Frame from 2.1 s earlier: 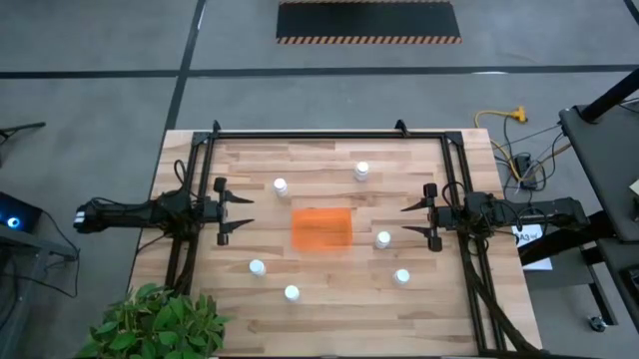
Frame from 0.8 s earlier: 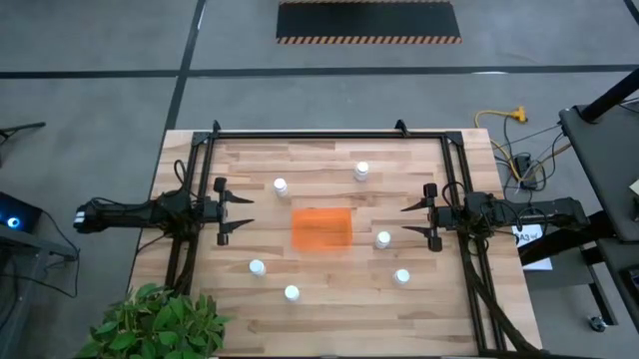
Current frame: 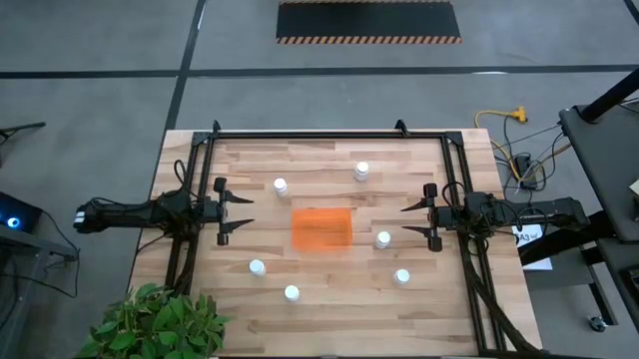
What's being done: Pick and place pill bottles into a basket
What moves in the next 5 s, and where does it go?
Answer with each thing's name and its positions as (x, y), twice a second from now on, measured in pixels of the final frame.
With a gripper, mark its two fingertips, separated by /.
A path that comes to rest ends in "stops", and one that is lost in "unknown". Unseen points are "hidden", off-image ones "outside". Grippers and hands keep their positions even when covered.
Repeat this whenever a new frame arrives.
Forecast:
robot's right gripper: (401, 226)/(400, 212) (401, 226)/(400, 212) (401, 226)/(400, 212) (402, 226)/(400, 211) (405, 221)/(404, 206) (421, 210)/(419, 195) (466, 207)/(462, 189) (497, 195)/(495, 175) (495, 189)/(491, 167) (468, 192)/(460, 169) (444, 225)/(429, 208)

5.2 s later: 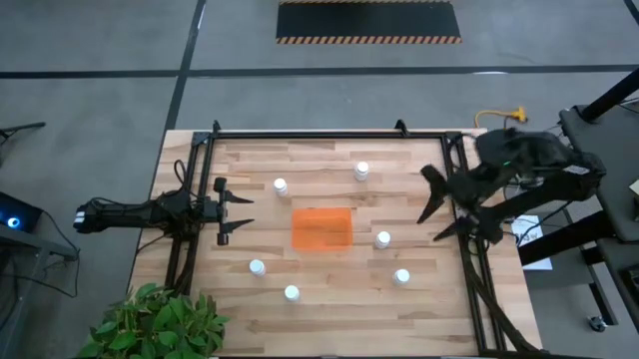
robot's right gripper: (434, 242)/(419, 226) (415, 296)/(405, 282) (408, 288)/(403, 272) (403, 290)/(399, 274) (406, 287)/(402, 272) (403, 285)/(399, 270) (401, 280)/(397, 265) (401, 282)/(398, 268) (401, 286)/(397, 272) (400, 284)/(397, 274) (385, 268)/(383, 258)

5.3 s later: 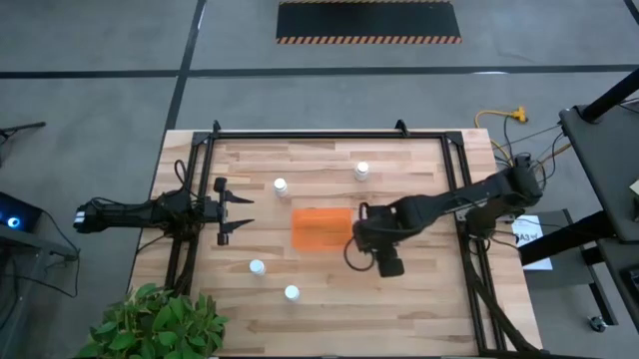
robot's right gripper: (375, 255)/(373, 245) (353, 242)/(350, 232) (343, 237)/(340, 228) (339, 242)/(336, 233) (341, 245)/(337, 236) (344, 247)/(338, 233) (346, 244)/(340, 230) (357, 243)/(356, 229) (365, 244)/(367, 230) (382, 249)/(377, 234) (384, 248)/(379, 234)

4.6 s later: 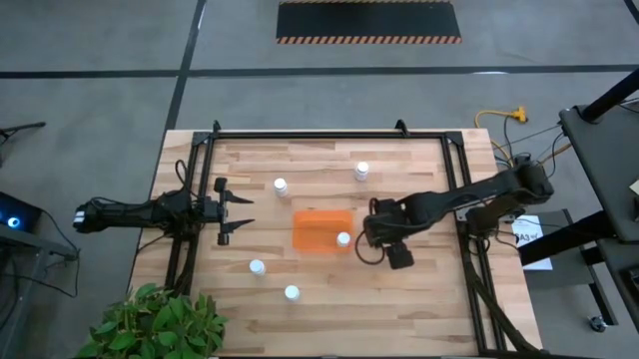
robot's right gripper: (384, 249)/(380, 234) (383, 247)/(379, 232) (383, 246)/(379, 232) (383, 247)/(379, 233) (381, 245)/(379, 236) (374, 239)/(372, 230) (366, 222)/(364, 213) (344, 221)/(342, 212) (343, 224)/(340, 215) (345, 227)/(342, 219) (347, 229)/(345, 218)

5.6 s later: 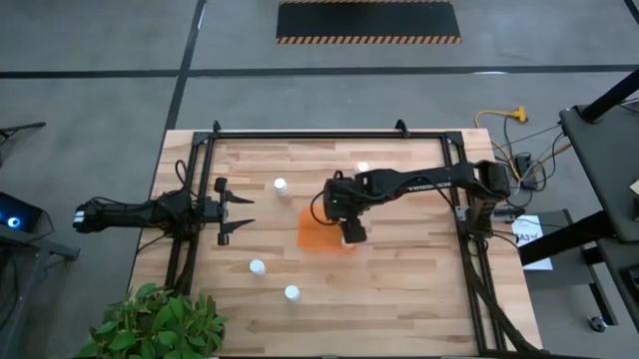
white pill bottle: (361, 172) (361, 172) (361, 172) (361, 172) (361, 171) (361, 170) (361, 170) (360, 177) (353, 188) (343, 203) (333, 217)
robot's right gripper: (339, 225)/(336, 212) (337, 202)/(339, 191) (357, 183)/(361, 174) (360, 174)/(369, 159) (357, 175)/(367, 159) (355, 174)/(364, 159) (357, 169)/(361, 162) (353, 176)/(356, 169) (347, 195)/(348, 186) (334, 216)/(333, 206) (327, 223)/(325, 214)

